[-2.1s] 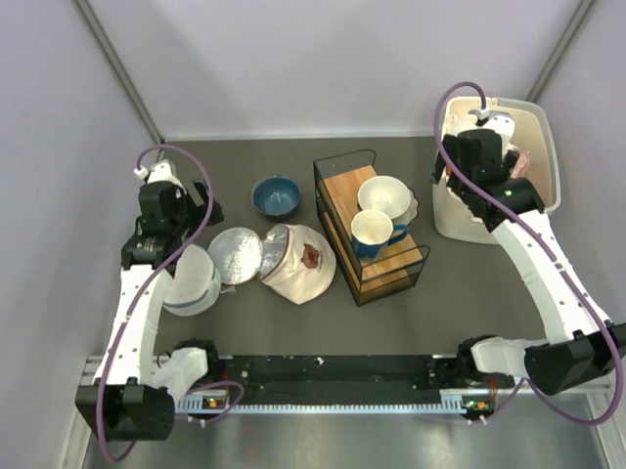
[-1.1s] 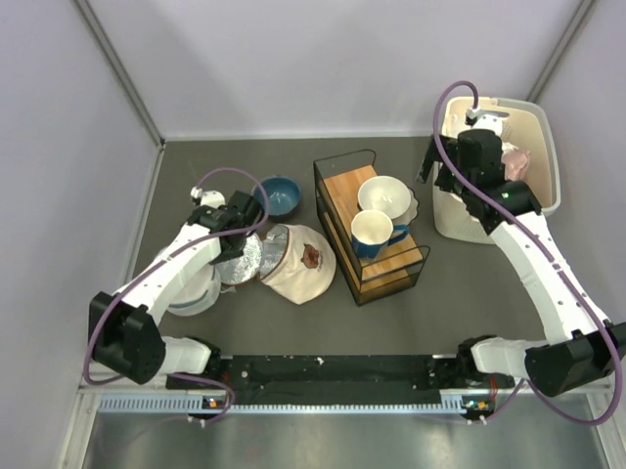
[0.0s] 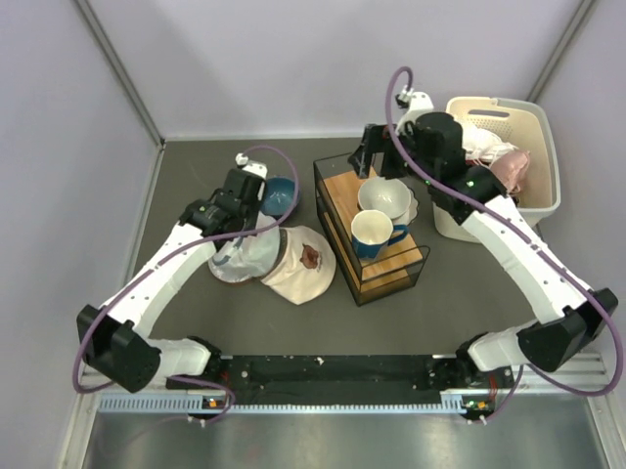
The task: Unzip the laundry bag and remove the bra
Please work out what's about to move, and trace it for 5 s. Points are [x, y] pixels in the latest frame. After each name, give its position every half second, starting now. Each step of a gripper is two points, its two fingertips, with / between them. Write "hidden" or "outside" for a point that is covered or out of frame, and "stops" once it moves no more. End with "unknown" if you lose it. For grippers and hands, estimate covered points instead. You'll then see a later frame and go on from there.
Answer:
white mesh laundry bag: [246, 246] [244, 246] [245, 244] [245, 245] [244, 247] [242, 247] [237, 237] [236, 237] [236, 236] [236, 228] [238, 220]
robot's left gripper: [242, 223]/[242, 223] [237, 206]/[267, 210] [180, 240]/[208, 220] [211, 293]/[221, 261] [222, 284]/[222, 251] [223, 237]/[223, 237] [222, 231]/[222, 231] [220, 231]/[220, 231] [221, 230]/[221, 230] [224, 222]/[224, 222] [221, 200]/[221, 200]
robot's right gripper: [350, 158]/[384, 154] [337, 166]/[369, 160] [337, 165]/[370, 159] [334, 166]/[366, 159] [334, 170]/[365, 163] [308, 181]/[340, 166] [252, 216]/[268, 200] [237, 233]/[252, 227] [237, 241]/[252, 238] [231, 254]/[246, 253] [233, 251]/[249, 249]

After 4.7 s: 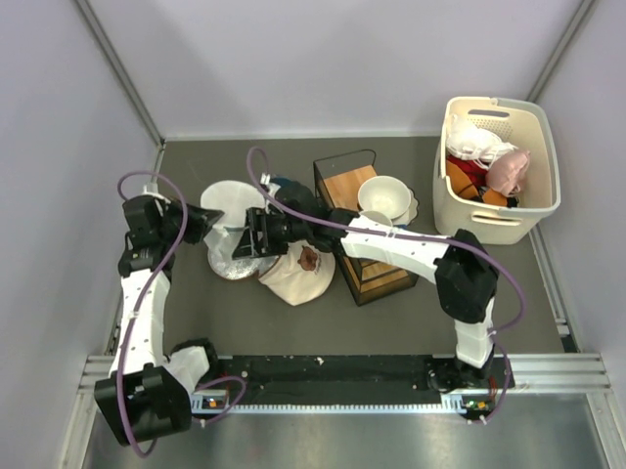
robot's left gripper: [221, 213]/[221, 213] [227, 209]/[227, 209] [232, 211]/[232, 211] stops
robot's right gripper: [234, 257]/[250, 255] [229, 247]/[244, 245] [214, 241]/[227, 240] [219, 243]/[233, 243] [215, 235]/[228, 234] [222, 235]/[227, 235] [229, 239]/[229, 239] [236, 244]/[238, 244] [230, 244]/[238, 243] [223, 235]/[231, 234] [224, 233]/[229, 233]

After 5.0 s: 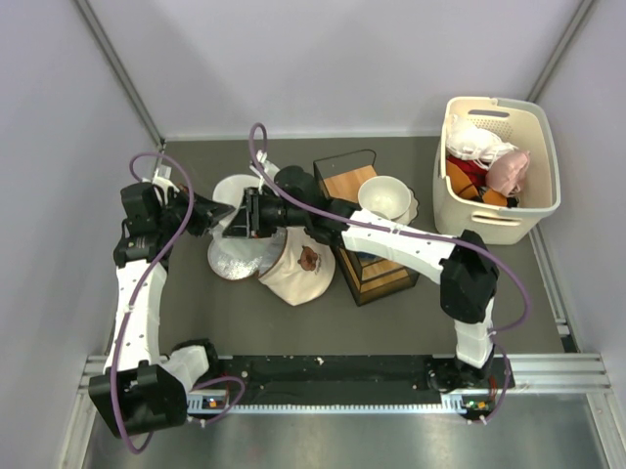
white mesh laundry bag: [243, 217] [243, 217] [242, 217] [244, 220] [246, 225] [239, 231] [232, 237] [230, 237] [229, 238] [222, 238] [232, 233]
robot's left gripper: [233, 208]/[233, 208] [232, 207]/[232, 207] [231, 208]/[231, 208] [232, 210]/[232, 210] [232, 213]/[232, 213] [223, 211]/[230, 200] [191, 218]/[209, 192] [206, 255]/[220, 226] [217, 249]/[222, 227] [210, 233]/[210, 233] [206, 221]/[206, 221]
robot's right gripper: [224, 233]/[229, 233] [224, 232]/[230, 232] [228, 232]/[230, 232] [242, 235]/[242, 235] [273, 242]/[273, 242] [246, 225]/[246, 225] [235, 244]/[235, 244] [233, 244]/[233, 244] [233, 244]/[233, 244] [246, 248]/[246, 248] [248, 234]/[248, 234]

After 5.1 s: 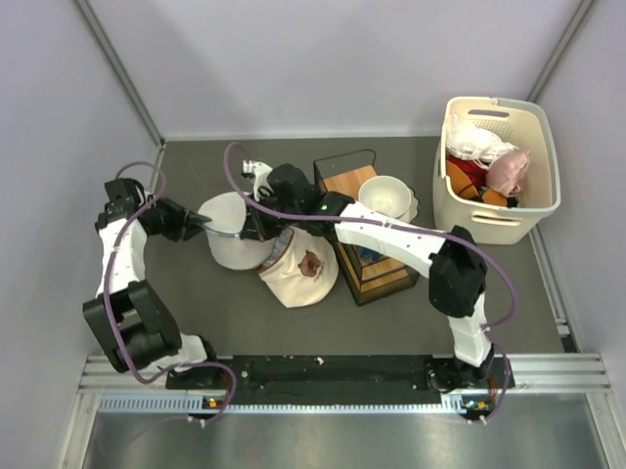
white mesh laundry bag: [236, 232] [236, 244] stops
robot's left gripper: [206, 225]/[208, 219] [195, 234]/[207, 207] [211, 250]/[217, 228] [215, 234]/[215, 234] stops
robot's right gripper: [241, 237]/[241, 237] [236, 252]/[236, 252] [236, 251]/[236, 251] [236, 250]/[236, 250] [233, 252]/[240, 248] [230, 254]/[238, 251] [226, 255]/[236, 250] [226, 255]/[234, 251] [226, 252]/[233, 249] [226, 250]/[234, 247] [229, 247]/[234, 246]

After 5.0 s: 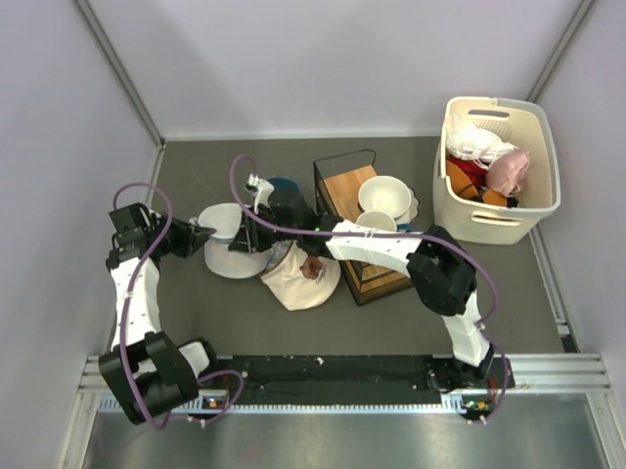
white mesh laundry bag: [235, 240] [235, 240] [234, 239] [233, 238] [232, 235] [231, 235] [231, 236] [231, 234] [231, 233] [235, 232] [232, 227]
robot's left gripper: [214, 231]/[214, 231] [214, 231]/[214, 231] [215, 231]/[215, 231] [214, 227]/[214, 227] [213, 225]/[213, 225] [214, 225]/[214, 225] [213, 224]/[213, 224] [214, 222]/[214, 222] [215, 223]/[215, 223] [216, 223]/[216, 223] [214, 218]/[214, 218]
robot's right gripper: [230, 247]/[234, 246] [233, 246]/[237, 245] [237, 246]/[237, 246] [249, 242]/[249, 242] [244, 250]/[250, 247] [229, 248]/[237, 243] [229, 250]/[240, 243] [223, 249]/[235, 240] [225, 250]/[236, 242] [229, 245]/[238, 240] [229, 239]/[236, 234]

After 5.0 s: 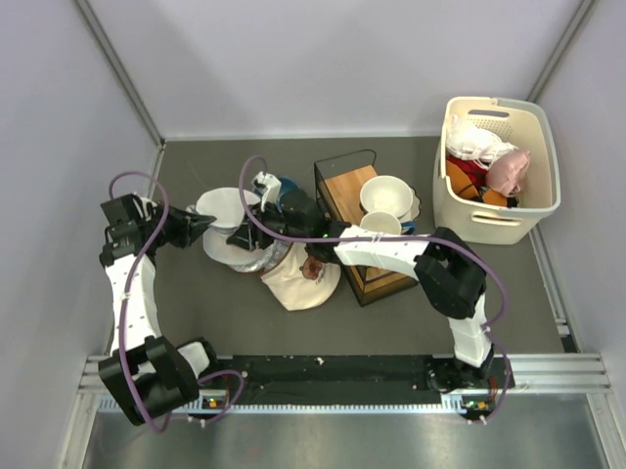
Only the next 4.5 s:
white mesh laundry bag: [232, 227] [230, 225] [226, 224] [234, 237] [234, 244] [233, 244] [219, 245] [210, 230] stops
robot's left gripper: [214, 218]/[214, 218] [211, 218]/[211, 218] [202, 212]/[202, 212] [202, 223]/[203, 213] [192, 235]/[201, 206] [210, 252]/[212, 232] [201, 227]/[201, 227] [192, 213]/[192, 211] [190, 214]/[194, 203] [195, 219]/[198, 208]
robot's right gripper: [228, 239]/[236, 235] [234, 234]/[234, 234] [245, 234]/[245, 234] [227, 247]/[227, 247] [230, 262]/[230, 262] [229, 264]/[229, 264] [251, 252]/[251, 252] [268, 258]/[268, 258] [233, 244]/[246, 229] [214, 241]/[231, 222]

